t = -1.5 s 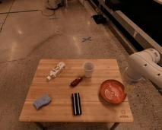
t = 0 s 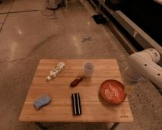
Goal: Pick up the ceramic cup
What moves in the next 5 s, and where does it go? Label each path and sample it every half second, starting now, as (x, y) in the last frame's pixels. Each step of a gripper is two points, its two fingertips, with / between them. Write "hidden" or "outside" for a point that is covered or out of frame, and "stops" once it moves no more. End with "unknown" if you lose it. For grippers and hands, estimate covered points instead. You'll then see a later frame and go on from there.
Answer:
robot's right gripper: (125, 92)/(121, 77) (124, 92)/(121, 77) (114, 86)/(109, 72) (106, 82)/(100, 69) (100, 77)/(93, 65) (95, 76)/(88, 65) (93, 75)/(87, 64) (93, 76)/(87, 66) (91, 76)/(86, 69) (91, 73)/(91, 72) (92, 67)/(92, 66)

